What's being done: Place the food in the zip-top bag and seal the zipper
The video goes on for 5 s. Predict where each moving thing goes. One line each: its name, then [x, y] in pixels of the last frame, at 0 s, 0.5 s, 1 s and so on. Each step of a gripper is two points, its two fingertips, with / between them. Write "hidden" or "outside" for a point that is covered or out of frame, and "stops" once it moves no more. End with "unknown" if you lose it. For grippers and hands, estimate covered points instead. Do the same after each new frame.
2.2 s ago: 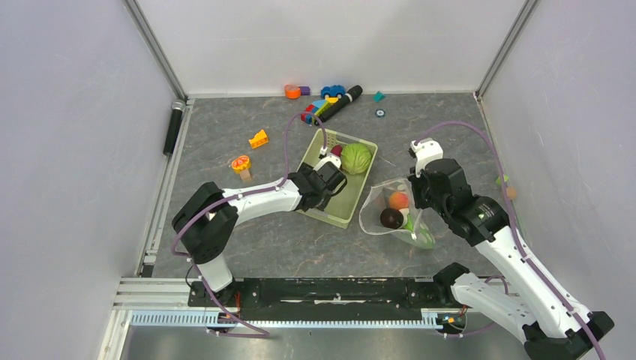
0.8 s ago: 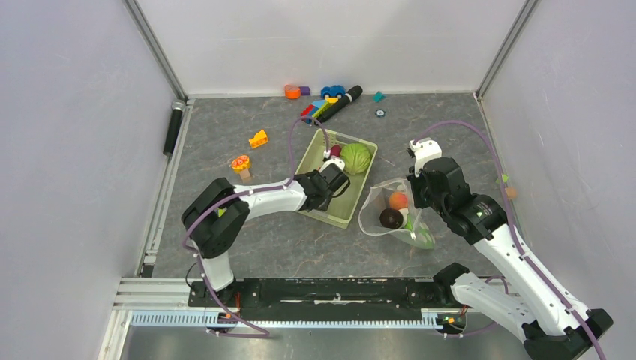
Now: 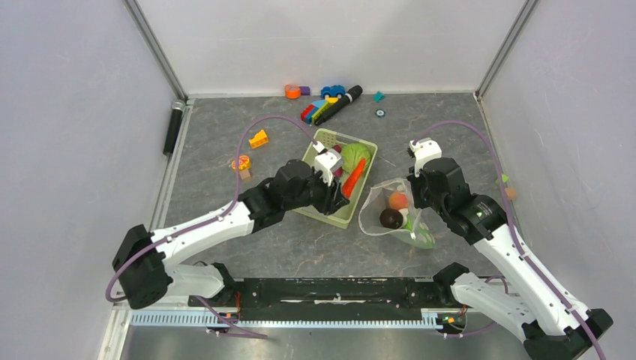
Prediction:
orange toy carrot: [354, 178] [373, 205] [389, 202] [392, 198] [386, 204] stops
robot's left gripper: [342, 194]/[349, 201] [357, 214]/[360, 224] [368, 213]/[373, 223] [374, 206]/[381, 215] [380, 202]/[399, 222] [364, 193]/[385, 213] [317, 161]/[342, 163] [316, 166]/[336, 166] [319, 159]/[337, 158] [322, 162]/[337, 160] [323, 164]/[335, 163]

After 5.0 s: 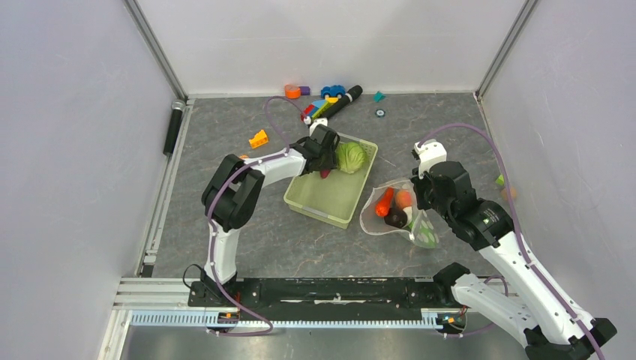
clear polka-dot zip-top bag: [399, 214] [399, 214] [399, 214] [399, 214] [399, 213] [399, 213] [399, 213] [399, 213] [399, 213] [399, 213] [385, 222]
orange toy carrot: [386, 202] [386, 202] [386, 202] [386, 201] [390, 199] [391, 197] [389, 198] [389, 198] [389, 198] [388, 198] [372, 209]
purple toy sweet potato: [329, 163] [338, 167] [363, 184] [385, 201] [393, 213] [394, 216] [391, 216] [391, 216] [391, 216] [390, 216] [376, 226]
green toy cabbage: [351, 157] [347, 156] [345, 155] [345, 155] [345, 155] [345, 155] [345, 155] [345, 155] [345, 155] [344, 157] [337, 159]
green and white toy vegetable: [420, 228] [420, 228] [420, 228] [420, 228] [421, 227] [422, 227] [422, 227] [422, 227] [422, 227] [422, 227] [408, 233]
robot's left gripper: [323, 165]/[335, 164] [335, 169]/[346, 170] [361, 185]/[366, 194] [378, 199]/[382, 211] [385, 196]/[393, 218] [379, 190]/[391, 213] [339, 160]/[364, 167] [330, 156]/[355, 157] [336, 154]/[356, 154] [344, 158]/[346, 158] [337, 158]/[338, 158]
robot's right gripper: [415, 187]/[417, 186] [416, 187]/[418, 186] [416, 187]/[418, 186] [416, 187]/[418, 186] [416, 187]/[418, 186] [417, 188]/[419, 187] [417, 188]/[419, 187] [416, 188]/[418, 187] [415, 188]/[418, 187] [415, 188]/[417, 187] [392, 194]/[394, 193]

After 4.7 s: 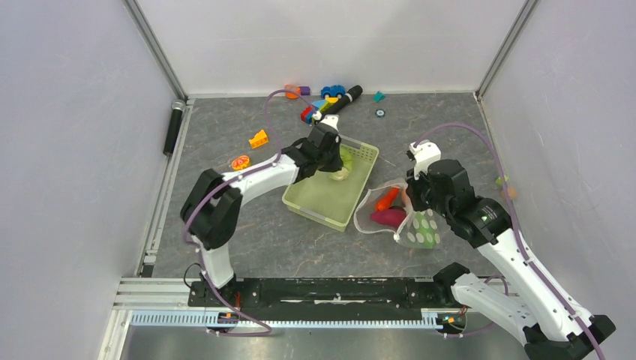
clear polka-dot zip-top bag: [399, 215] [373, 230] [388, 221] [389, 222] [386, 223] [386, 227] [383, 227] [384, 224] stops
orange toy carrot: [388, 199] [357, 218] [367, 212] hidden [368, 221] [369, 225] hidden [367, 216] [367, 215] [369, 213] [384, 198]
purple toy sweet potato: [389, 217] [364, 235] [378, 227] [379, 228] [379, 231] [384, 234] [390, 238] [391, 237] [391, 237] [391, 237] [390, 220]
green toy cabbage: [339, 163] [336, 155] [357, 173] [382, 208] [387, 213] [389, 215] [385, 219] [379, 228] [376, 231] [377, 231] [381, 234]
toy peach: [408, 197] [376, 210] [380, 209] hidden hidden hidden [394, 207] [389, 206] [388, 206] [390, 204] [400, 196]
dark round toy fruit: hidden hidden hidden hidden hidden [378, 236] hidden hidden hidden hidden [382, 213]
green and white toy vegetable: [422, 228] [394, 239] [399, 241] [400, 241] [400, 242] [407, 239] [405, 241] [406, 242] [406, 242] [407, 242] [402, 239]
robot's left gripper: [338, 163]/[340, 163] [334, 157]/[335, 157] [352, 175]/[353, 175] [379, 216]/[380, 217] [380, 210]/[381, 212] [387, 217]/[388, 218] [378, 210]/[384, 217] [370, 205]/[385, 233] [331, 205]/[354, 223] [351, 219]/[351, 219] [377, 202]/[377, 202]
robot's right gripper: [407, 190]/[409, 189] [383, 200]/[384, 200] [417, 195]/[419, 194] [419, 194]/[421, 193] [414, 196]/[415, 195] [401, 197]/[402, 197] [396, 192]/[396, 192] [399, 192]/[400, 192] [400, 192]/[400, 192] [399, 196]/[400, 195] [382, 221]/[393, 207]

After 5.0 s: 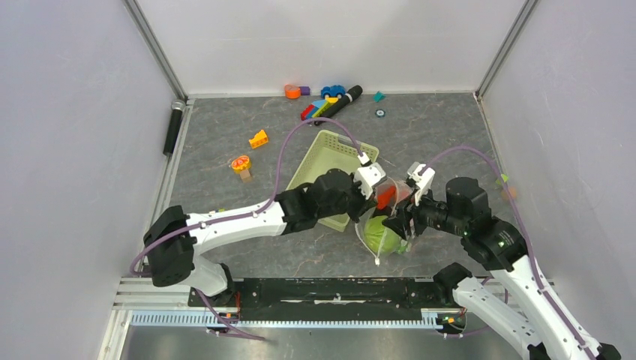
clear polka-dot zip-top bag: [384, 219] [381, 205] [378, 219] [377, 225] [381, 222] [386, 222] [388, 224] [389, 224] [391, 222] [398, 221] [389, 214]
orange toy carrot: [386, 197] [391, 185] [390, 204] [389, 215] [391, 212] [395, 215] [398, 220] [399, 220] [399, 219] [402, 223] [397, 223]
purple toy sweet potato: [390, 219] [392, 206] [386, 220] [385, 227] [392, 225] [396, 225] [396, 226] [396, 226] [397, 225] [399, 234] [394, 236]
green toy cabbage: [382, 235] [371, 222] [365, 231] [364, 236] [371, 237] [375, 235] [378, 237] [380, 237] [381, 236] [380, 237] [374, 231]
toy peach: [400, 195] [392, 173] [397, 190] [399, 198] [400, 198] [403, 204] [403, 206] [403, 206] [404, 204] [411, 225] [404, 225]
dark round toy fruit: [382, 213] [379, 199] [376, 211] [375, 218] [380, 216] [385, 218] [387, 221] [388, 221] [388, 221] [388, 219] [382, 212]
robot's left gripper: [377, 202]/[377, 202] [379, 195]/[379, 195] [378, 208]/[378, 208] [377, 214]/[377, 214] [388, 196]/[380, 225] [338, 193]/[349, 222] [345, 230]/[355, 258] [350, 241]/[364, 266] [364, 249]/[364, 249] [364, 241]/[364, 241] [359, 231]/[359, 231]
robot's right gripper: [382, 221]/[394, 206] [396, 209]/[419, 182] [386, 207]/[407, 183] [382, 210]/[396, 192] [397, 196]/[397, 196] [408, 195]/[408, 195] [413, 196]/[413, 196] [412, 197]/[412, 197] [412, 197]/[412, 197] [436, 189]/[451, 188] [398, 201]/[424, 179]

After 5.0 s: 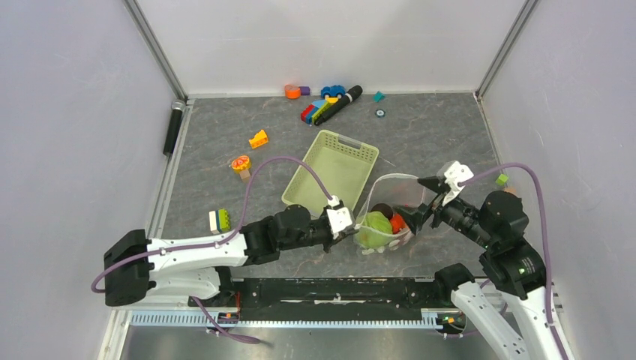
orange toy carrot: [396, 223] [396, 219] [394, 219] [394, 222] [395, 231] stops
purple toy sweet potato: [394, 236] hidden hidden hidden [391, 245] [391, 245] [391, 245] [389, 248] stops
robot's left gripper: [358, 229]/[358, 229] [365, 226]/[365, 226] [365, 233]/[365, 233] [363, 231]/[363, 231] [359, 224]/[359, 235] [349, 213]/[359, 240] [362, 223]/[364, 232] [365, 230]/[365, 230] stops
robot's right gripper: [393, 205]/[415, 180] [371, 231]/[376, 198] [363, 241]/[361, 208] [362, 237]/[362, 221] [368, 225]/[368, 225] [368, 225]/[368, 225] [369, 226]/[369, 226] [369, 227]/[369, 224] [359, 232]/[362, 208] [356, 232]/[357, 214] [354, 231]/[354, 221]

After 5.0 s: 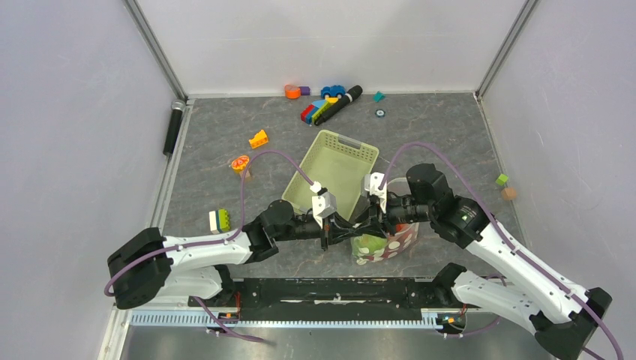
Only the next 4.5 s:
clear polka-dot zip-top bag: [387, 226] [385, 227] [380, 232] [374, 237] [367, 241] [357, 244] [348, 244] [342, 243] [333, 241] [327, 238]
orange toy carrot: [396, 234] [395, 237] [390, 240] [384, 241] [377, 243] [366, 246] [355, 249] [348, 250] [337, 249] [330, 248]
purple toy sweet potato: [389, 250] [385, 252] [380, 254] [374, 255] [367, 257] [357, 260] [346, 262] [339, 263] [327, 262] [320, 261]
green toy cabbage: [371, 242] [369, 242] [363, 242] [357, 242] [350, 241] [340, 240] [330, 238] [323, 238] [315, 235] [309, 233]
toy peach: [408, 233] [406, 235] [403, 239] [399, 243] [395, 247] [387, 254] [375, 261] [369, 263] [356, 265] [348, 266]
robot's left gripper: [362, 232]/[362, 232] [359, 229]/[359, 229] [348, 229]/[348, 229] [341, 228]/[341, 228] [332, 224]/[332, 224] [321, 219]/[321, 219] [312, 213]/[312, 213] [306, 209]/[306, 209] [299, 204]/[299, 204] [292, 200]/[292, 200]
robot's right gripper: [354, 230]/[354, 222] [355, 223]/[355, 223] [356, 224]/[356, 224] [358, 224]/[358, 224] [359, 223]/[359, 223] [360, 225]/[360, 225] [361, 224]/[361, 224] [362, 224]/[362, 224] stops

